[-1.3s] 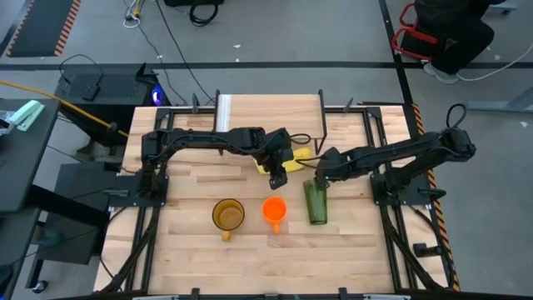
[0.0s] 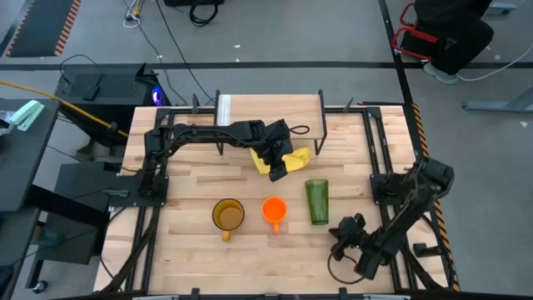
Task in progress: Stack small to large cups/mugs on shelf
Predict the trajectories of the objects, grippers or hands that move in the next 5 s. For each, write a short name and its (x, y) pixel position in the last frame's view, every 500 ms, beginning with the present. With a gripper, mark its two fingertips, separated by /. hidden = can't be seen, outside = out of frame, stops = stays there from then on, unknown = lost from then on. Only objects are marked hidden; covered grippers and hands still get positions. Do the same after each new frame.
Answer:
green translucent cup: (317, 202) (320, 198) (323, 194) (326, 191) (327, 189) (325, 189) (322, 188) (319, 187) (319, 187) (321, 185) (323, 183)
robot's left gripper: (285, 169)/(287, 173) (287, 168)/(288, 172) (287, 168)/(288, 172) (288, 169)/(289, 173) (297, 167)/(298, 171) (301, 166)/(302, 169) (301, 180)/(302, 184) (297, 174)/(298, 177) (299, 173)/(300, 176) stops
robot's right gripper: (330, 230)/(330, 230) (324, 226)/(324, 226) (330, 221)/(330, 221) (340, 209)/(340, 209) (344, 206)/(344, 206) (343, 204)/(343, 203) (336, 202)/(336, 202) stops

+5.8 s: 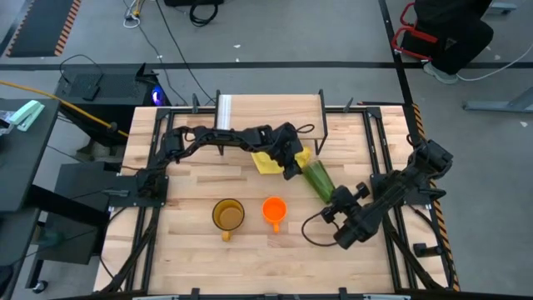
green translucent cup: (320, 182) (319, 193) (315, 196) (313, 199) (313, 199) (313, 200) (313, 199) (312, 197) (310, 197) (306, 203) (306, 205)
robot's left gripper: (300, 170)/(302, 173) (300, 171)/(301, 174) (301, 182)/(302, 185) (301, 185)/(302, 188) (302, 190)/(302, 191) (302, 192)/(302, 193) (305, 195)/(305, 195) (300, 196)/(300, 196) (301, 201)/(301, 202) (301, 212)/(301, 213) (300, 209)/(300, 209)
robot's right gripper: (334, 193)/(334, 193) (334, 204)/(334, 204) (328, 210)/(328, 210) (328, 210)/(328, 209) (328, 209)/(328, 209) (328, 209)/(328, 209) (330, 211)/(331, 210) (333, 213)/(334, 213) (330, 207)/(330, 207) (318, 206)/(318, 206) (326, 205)/(326, 205)

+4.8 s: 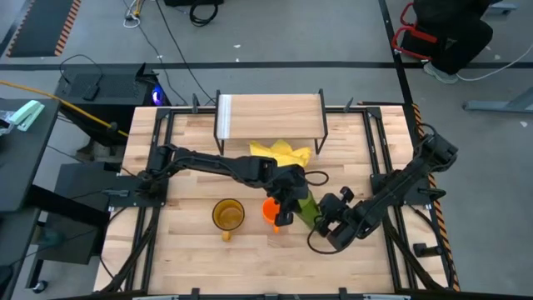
green translucent cup: (306, 208) (306, 200) (304, 192) hidden hidden hidden hidden hidden hidden hidden hidden
robot's left gripper: (300, 210)/(300, 210) (300, 204)/(300, 204) (299, 196)/(299, 196) (291, 195)/(291, 195) (281, 188)/(281, 188) (264, 187)/(264, 187) (262, 190)/(262, 190) (262, 191)/(262, 192) (263, 194)/(263, 195) (263, 192)/(264, 197) (263, 189)/(264, 194)
robot's right gripper: (319, 205)/(319, 205) (332, 206)/(332, 206) (328, 211)/(328, 211) (312, 212)/(312, 212) stops

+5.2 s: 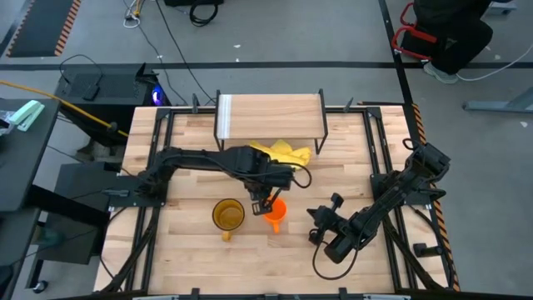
robot's left gripper: (261, 186)/(263, 192) (256, 166)/(258, 172) (232, 155)/(235, 160) (217, 156)/(220, 159) (215, 168)/(217, 171) (217, 173)/(218, 175) stops
robot's right gripper: (307, 210)/(308, 209) (297, 204)/(298, 204) (300, 174)/(300, 174) (293, 171)/(293, 170) (287, 170)/(288, 165) (276, 160)/(278, 155) (274, 156)/(277, 152) (278, 154)/(280, 151) (270, 171)/(271, 167) stops

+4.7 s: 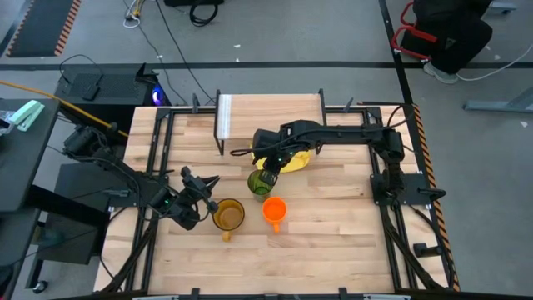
robot's right gripper: (267, 170)/(269, 166) (269, 173)/(271, 169) (268, 178)/(270, 174) (268, 179)/(270, 175) (267, 177)/(268, 173) (267, 180)/(268, 175) stops

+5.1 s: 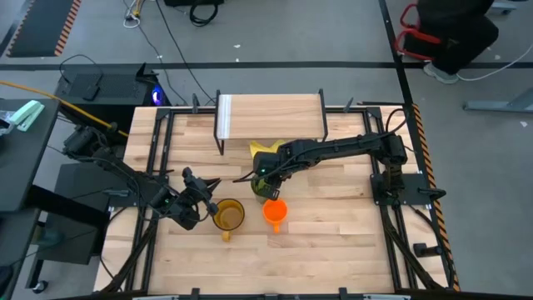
green translucent cup: (263, 187) (265, 188) (264, 180) (268, 158) (282, 134) (295, 110) (301, 101) stops
robot's left gripper: (220, 179)/(221, 180) (220, 179)/(221, 180) (220, 179)/(221, 180) (221, 180)/(221, 181) (221, 180)/(222, 181) (221, 167)/(222, 168) stops
robot's right gripper: (268, 181)/(270, 176) (269, 178)/(270, 177) (268, 171)/(268, 170) (275, 142)/(275, 141) (296, 103)/(296, 103) (308, 90)/(308, 90) stops

